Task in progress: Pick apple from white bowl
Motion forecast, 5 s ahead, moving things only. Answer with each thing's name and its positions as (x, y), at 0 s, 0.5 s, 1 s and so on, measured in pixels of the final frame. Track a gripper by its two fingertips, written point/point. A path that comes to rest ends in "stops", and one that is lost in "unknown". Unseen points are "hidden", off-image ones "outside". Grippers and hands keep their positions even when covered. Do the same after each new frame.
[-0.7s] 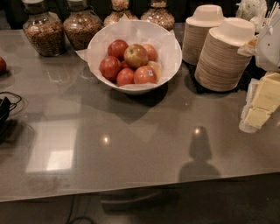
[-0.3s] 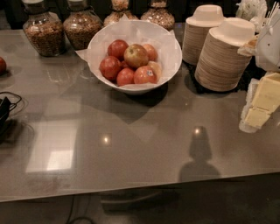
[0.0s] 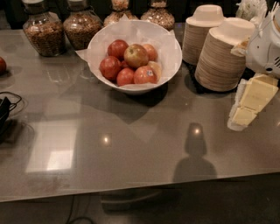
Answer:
robot gripper with yellow fingers: (235, 127)/(233, 52) (206, 114)/(210, 45) (193, 106)/(201, 39) (186, 98)/(198, 33) (176, 85)/(189, 23) (165, 82)/(178, 28) (158, 80)/(171, 29) (153, 76)/(167, 30) (148, 72)/(164, 31) (141, 69)/(158, 31) (132, 68)/(147, 32)

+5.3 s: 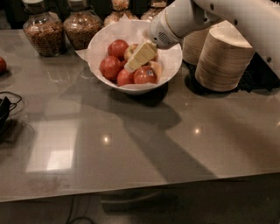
yellow-red apple: (136, 56) (136, 56) (136, 56) (136, 56) (136, 56) (136, 56) (136, 56) (133, 47) (131, 38) (137, 42) (140, 49)
robot gripper with yellow fingers: (128, 69)/(144, 33) (125, 72)/(141, 36) (125, 73)/(141, 39) (126, 73)/(141, 42) (129, 69)/(139, 45) (130, 67)/(137, 47) (130, 67)/(137, 47) (129, 58)/(135, 38) (127, 49)/(133, 30) (134, 54)/(139, 32) (137, 63)/(141, 38)

